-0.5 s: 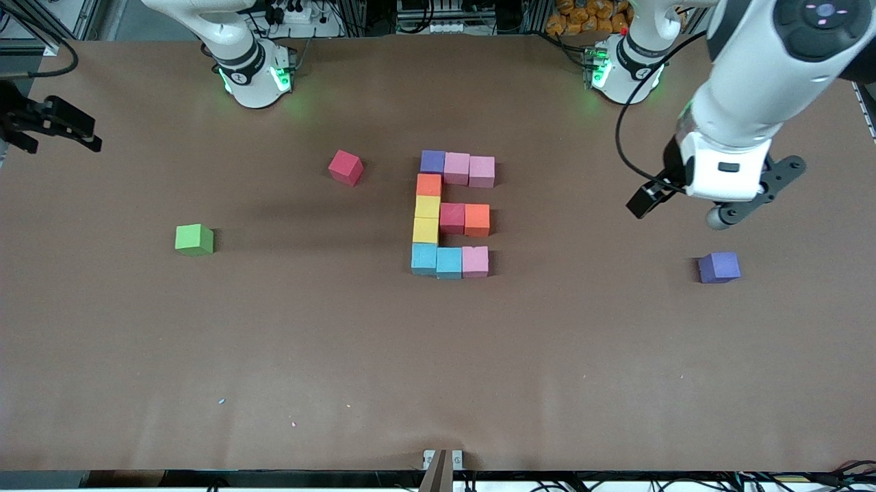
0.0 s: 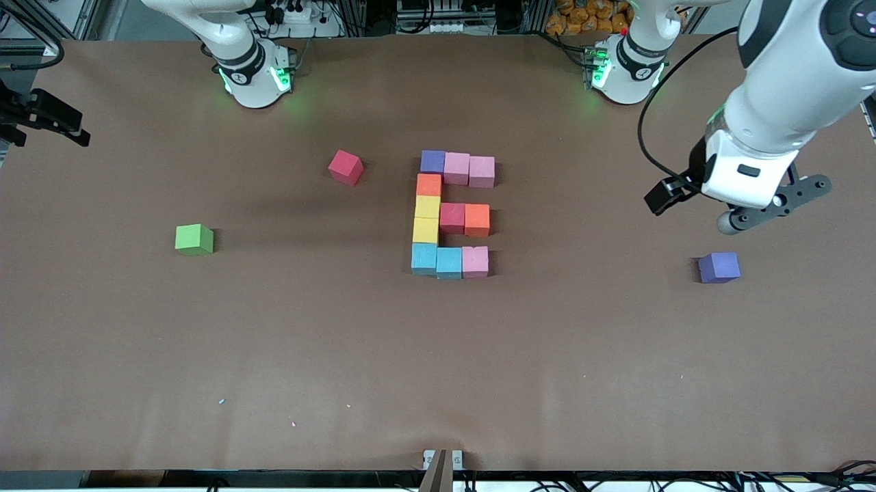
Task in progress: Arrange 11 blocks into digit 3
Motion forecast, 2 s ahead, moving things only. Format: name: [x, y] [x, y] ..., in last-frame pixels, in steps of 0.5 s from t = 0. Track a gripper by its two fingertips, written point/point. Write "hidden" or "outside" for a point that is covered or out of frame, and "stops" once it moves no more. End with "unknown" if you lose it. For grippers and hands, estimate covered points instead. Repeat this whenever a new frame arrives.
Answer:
robot's left gripper: [657, 211]/[707, 189] [702, 207]/[755, 192] [711, 198]/[767, 188] [721, 177]/[782, 174] [724, 172]/[784, 170]

